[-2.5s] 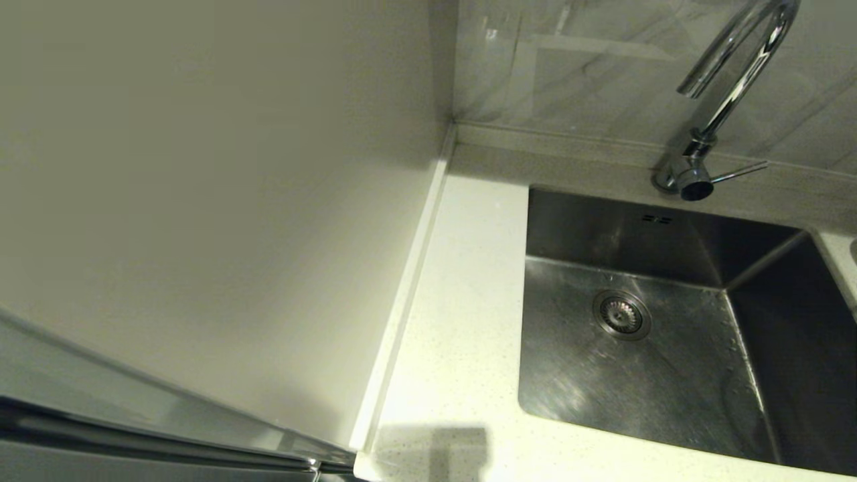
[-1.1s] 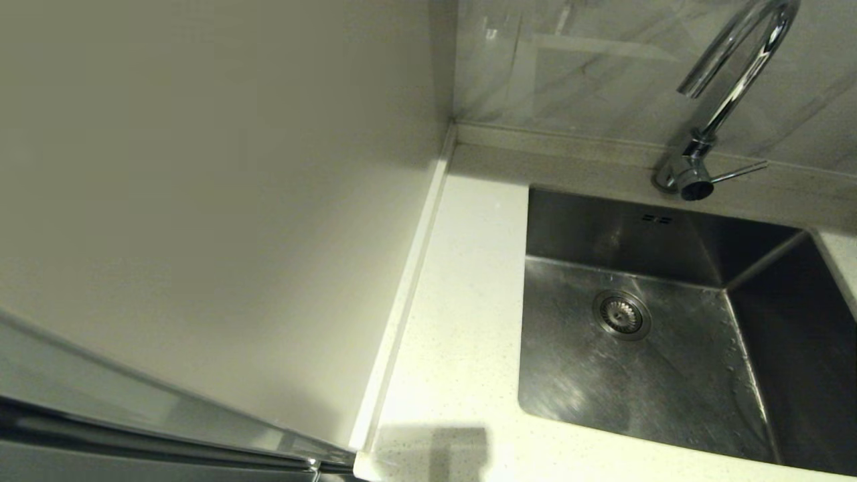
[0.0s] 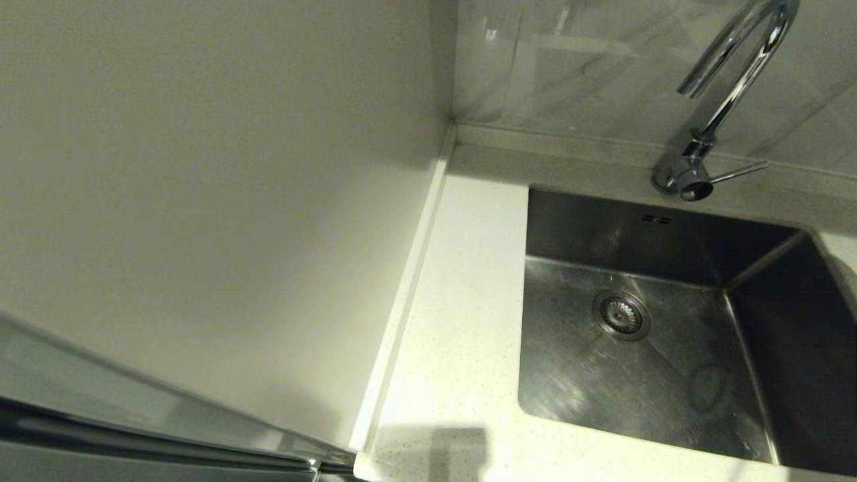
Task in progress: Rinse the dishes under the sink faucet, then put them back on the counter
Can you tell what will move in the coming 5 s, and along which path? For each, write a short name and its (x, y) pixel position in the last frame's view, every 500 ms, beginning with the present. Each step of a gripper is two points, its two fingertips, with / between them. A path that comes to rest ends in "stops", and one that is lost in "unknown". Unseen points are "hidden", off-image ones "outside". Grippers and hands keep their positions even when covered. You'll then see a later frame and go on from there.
white bowl: hidden hidden hidden (799, 303) (749, 287) (721, 294) (711, 301) stops
robot's right gripper: outside outside (829, 279)/(832, 280) (749, 281)/(751, 281) (702, 268)/(704, 268) (685, 281)/(686, 281) (674, 284)/(698, 283) (707, 242)/(759, 243) outside outside outside

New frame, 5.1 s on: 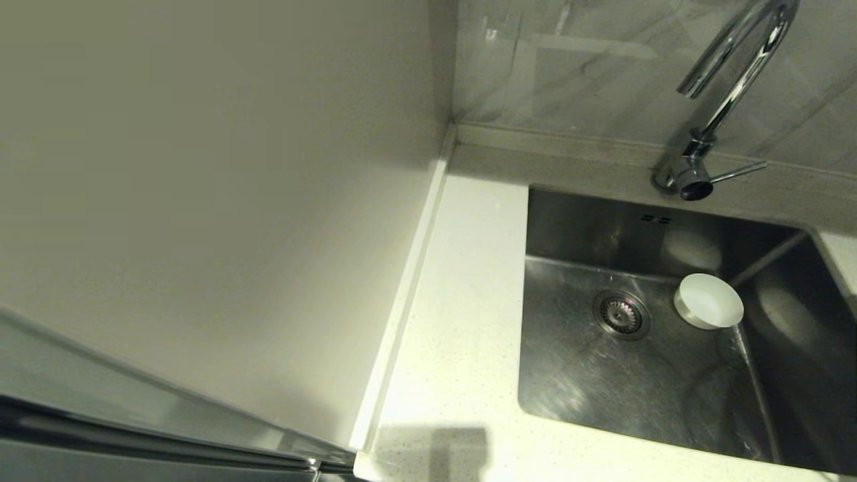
pale blue bowl: hidden hidden hidden (852, 337) (796, 337) (737, 352) (710, 363) (698, 365) (687, 366) stops
robot's right gripper: outside outside outside outside (748, 311)/(750, 311) (689, 341)/(690, 341) (668, 349)/(669, 349) (651, 345)/(672, 344) (663, 319)/(713, 320) (835, 286)/outside outside

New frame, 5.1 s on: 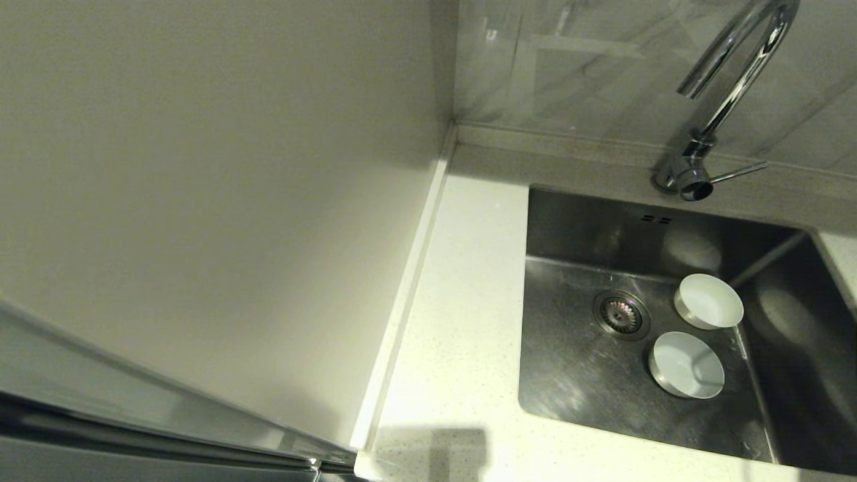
pink bowl: hidden hidden hidden hidden hidden hidden (778, 317) (687, 293) (635, 301) (619, 327) (616, 326)
robot's right gripper: outside outside/(761, 287) outside outside outside outside (758, 309)/(761, 309) (643, 285)/(645, 284) (601, 290)/(602, 289) (588, 318)/(589, 317) (581, 316)/(601, 311)

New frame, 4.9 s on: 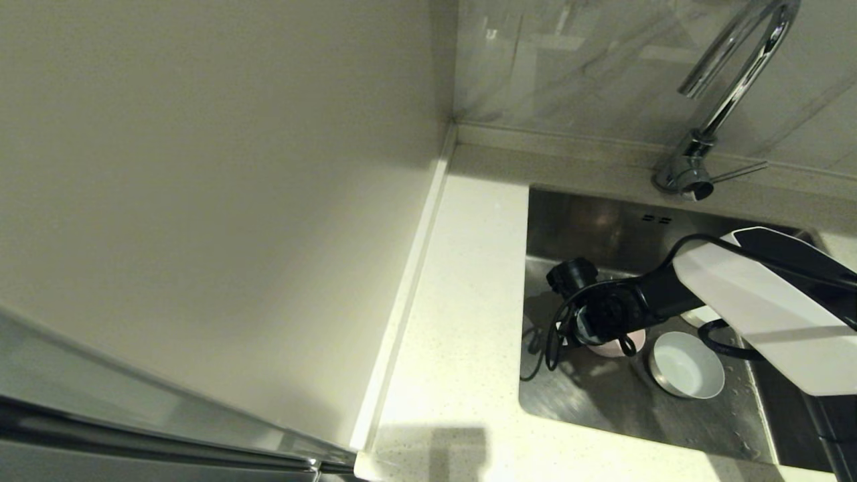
pink bowl: (613, 327) (631, 322) (628, 314) stops
robot's right gripper: (582, 318)/(598, 314) (620, 284)/(661, 279) (785, 268)/(840, 272) (841, 173)/(844, 173) (791, 117)/(793, 117) (759, 135)/(760, 135) (753, 161)/(755, 161) (770, 151)/(772, 151) outside outside outside

